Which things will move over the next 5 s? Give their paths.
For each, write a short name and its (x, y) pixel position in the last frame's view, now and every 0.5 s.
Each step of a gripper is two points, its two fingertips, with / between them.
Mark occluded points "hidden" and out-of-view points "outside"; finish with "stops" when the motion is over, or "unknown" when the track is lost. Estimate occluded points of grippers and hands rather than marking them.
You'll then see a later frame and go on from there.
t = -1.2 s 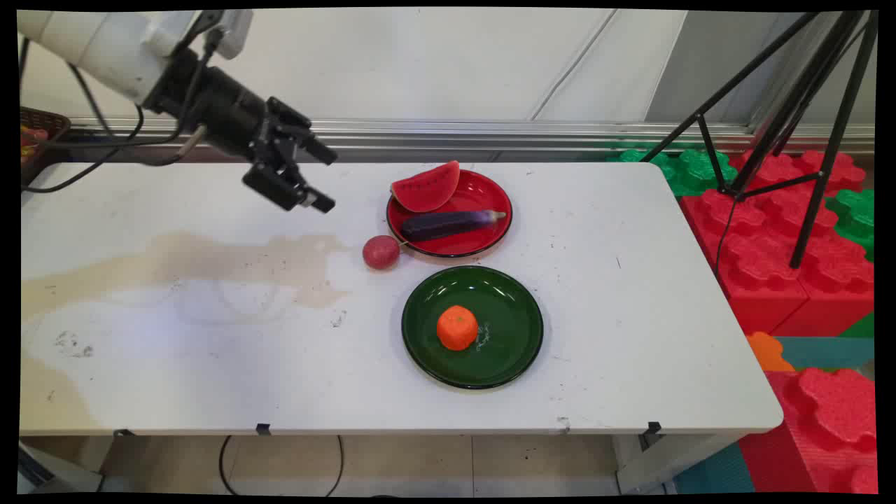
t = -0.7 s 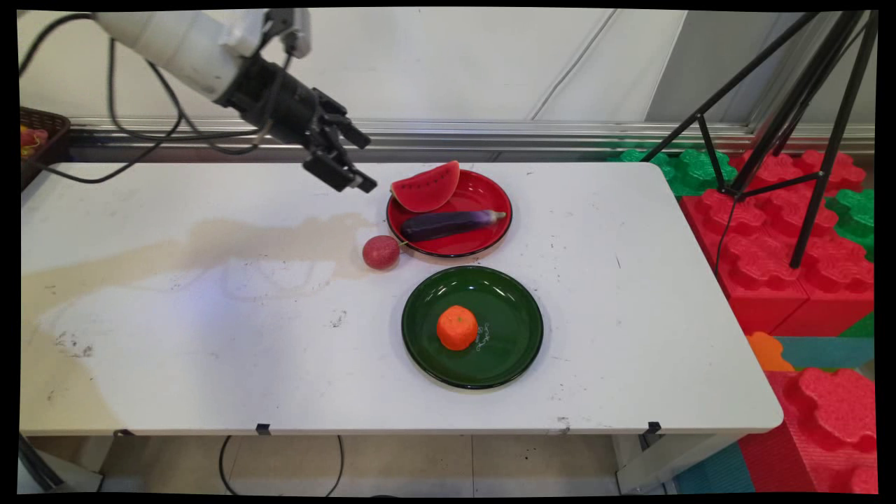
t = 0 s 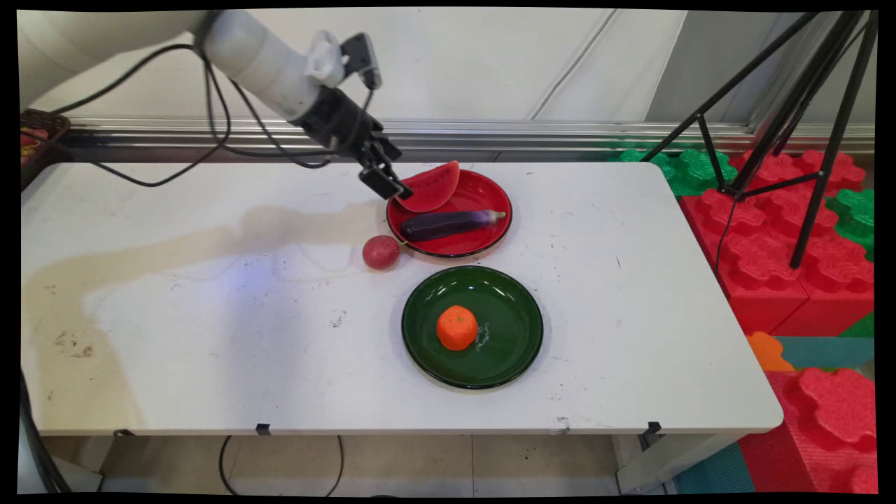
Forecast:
purple eggplant: (449, 224) (449, 224) (449, 224) (449, 224) (449, 224) (449, 224) (449, 222) (449, 212) (443, 192) (424, 172) (391, 166)
black robot gripper: (409, 196)/(399, 155) (418, 209)/(409, 170) (428, 221)/(419, 184) (434, 230)/(426, 196) (435, 231)/(428, 203) (435, 232)/(430, 210) (435, 229)/(430, 210) (435, 218)/(432, 201) (432, 200)/(430, 183) (413, 181)/(411, 165) (379, 175)/(378, 159)

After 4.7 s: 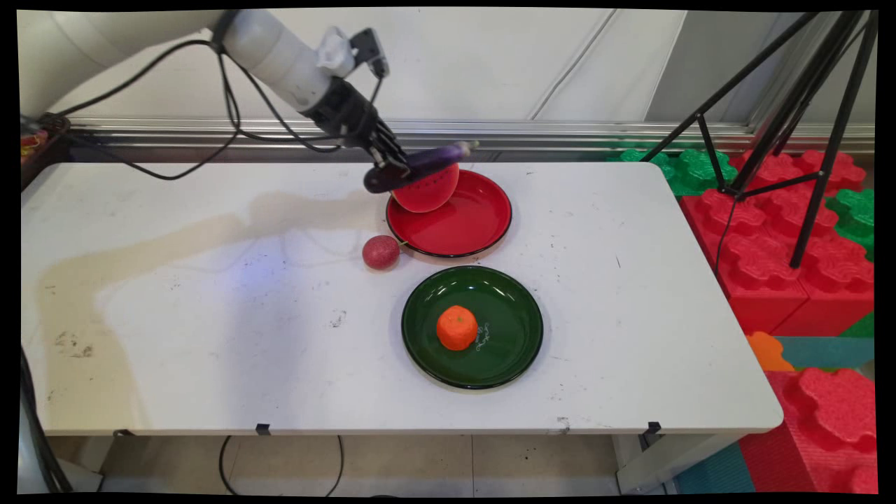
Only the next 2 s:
purple eggplant: (416, 165) (378, 166) (336, 174) (316, 203) (304, 221)
black robot gripper: (405, 175)/(403, 160) (366, 175)/(365, 159) (325, 182)/(325, 165) (306, 212)/(306, 195) (295, 230)/(294, 213)

